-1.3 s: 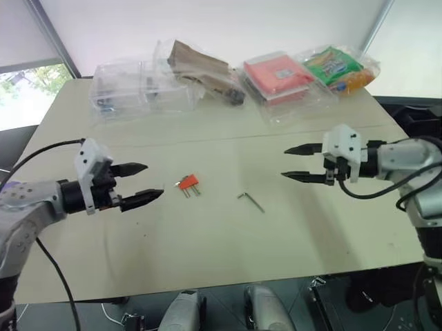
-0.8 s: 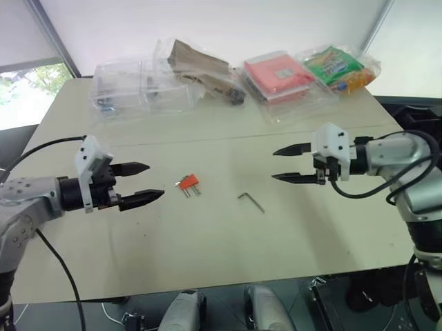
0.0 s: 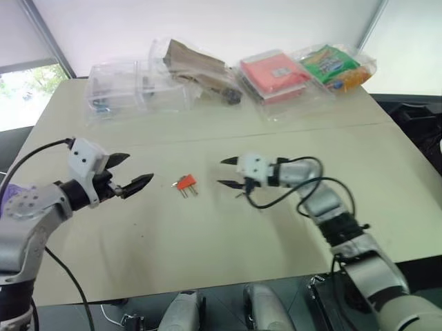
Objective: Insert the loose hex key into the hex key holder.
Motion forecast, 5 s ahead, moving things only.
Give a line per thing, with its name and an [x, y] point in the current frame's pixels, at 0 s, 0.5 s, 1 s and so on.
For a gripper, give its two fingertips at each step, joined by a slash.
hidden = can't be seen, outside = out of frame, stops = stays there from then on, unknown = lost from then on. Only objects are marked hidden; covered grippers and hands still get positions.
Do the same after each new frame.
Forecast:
orange hex key holder: [187, 184] [185, 185] [184, 186] [182, 186] [181, 186] [179, 187] [178, 187] [176, 188] [175, 189] [173, 189] [189, 156]
left gripper: [131, 155]/[154, 174] [127, 157]/[152, 175] [124, 159]/[150, 176] [122, 159]/[149, 176] [123, 156]/[151, 172] [123, 157]/[151, 173] [124, 157]/[151, 174] [124, 158]/[151, 174] [123, 158]/[151, 174] [123, 158]/[151, 174] [137, 144]/[163, 161]
right gripper: [220, 162]/[216, 181] [207, 167]/[205, 186] [195, 172]/[193, 192] [186, 176]/[184, 196] [195, 170]/[193, 189] [192, 172]/[189, 190] [190, 174]/[186, 192] [187, 176]/[182, 193] [183, 179]/[178, 194] [178, 182]/[175, 195] [195, 149]/[193, 162]

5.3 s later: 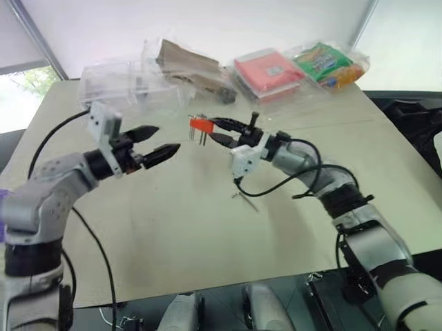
orange hex key holder: [201, 128] [198, 132] [195, 137] [194, 134] [192, 131] [189, 129] [190, 132] [189, 133] [189, 133] [203, 125] [205, 120]
metal hex key: [246, 201] [246, 201] [246, 201] [247, 201] [249, 201] [250, 201] [250, 186] [251, 166] [251, 147] [235, 72] [216, 81]
left gripper: [160, 128]/[181, 144] [179, 125]/[195, 141] [198, 123]/[209, 137] [198, 125]/[205, 133] [196, 124]/[202, 131] [195, 123]/[199, 128] [194, 127]/[199, 131] [194, 127]/[199, 131] [193, 128]/[198, 132] [208, 119]/[212, 123] [209, 114]/[214, 118]
right gripper: [209, 120]/[208, 134] [206, 124]/[207, 138] [203, 128]/[205, 141] [218, 134]/[216, 152] [236, 144]/[229, 166] [254, 153]/[242, 179] [254, 156]/[244, 174] [252, 146]/[245, 156] [250, 137]/[247, 139] [240, 55]/[237, 57] [221, 64]/[217, 66]

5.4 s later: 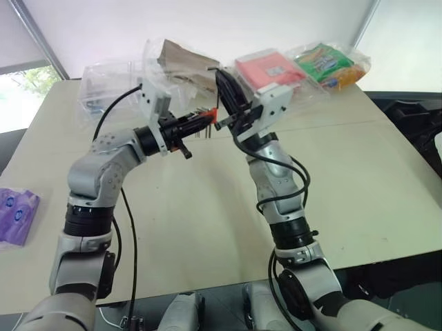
orange hex key holder: [205, 120] [205, 120] [206, 120] [206, 121] [209, 122] [212, 124] [219, 141] [253, 181] [236, 192] stops
metal hex key: [216, 87] [215, 87] [214, 88] [213, 88] [216, 102] [219, 115] [227, 143] [260, 183] [243, 194] stops
left gripper: [209, 114]/[213, 118] [209, 114]/[214, 118] [210, 114]/[214, 118] [210, 114]/[214, 119] [213, 116]/[217, 120] [215, 118]/[220, 122] [222, 136]/[227, 139] [256, 174]/[260, 177] [251, 188]/[257, 192] [206, 170]/[224, 186] [197, 118]/[215, 143]
right gripper: [220, 69]/[216, 71] [218, 69]/[215, 71] [217, 69]/[213, 72] [216, 70]/[212, 72] [240, 94]/[230, 101] [264, 118]/[247, 129] [290, 140]/[269, 157] [307, 150]/[286, 165] [308, 148]/[285, 163] [301, 141]/[279, 158] [295, 144]/[278, 164]

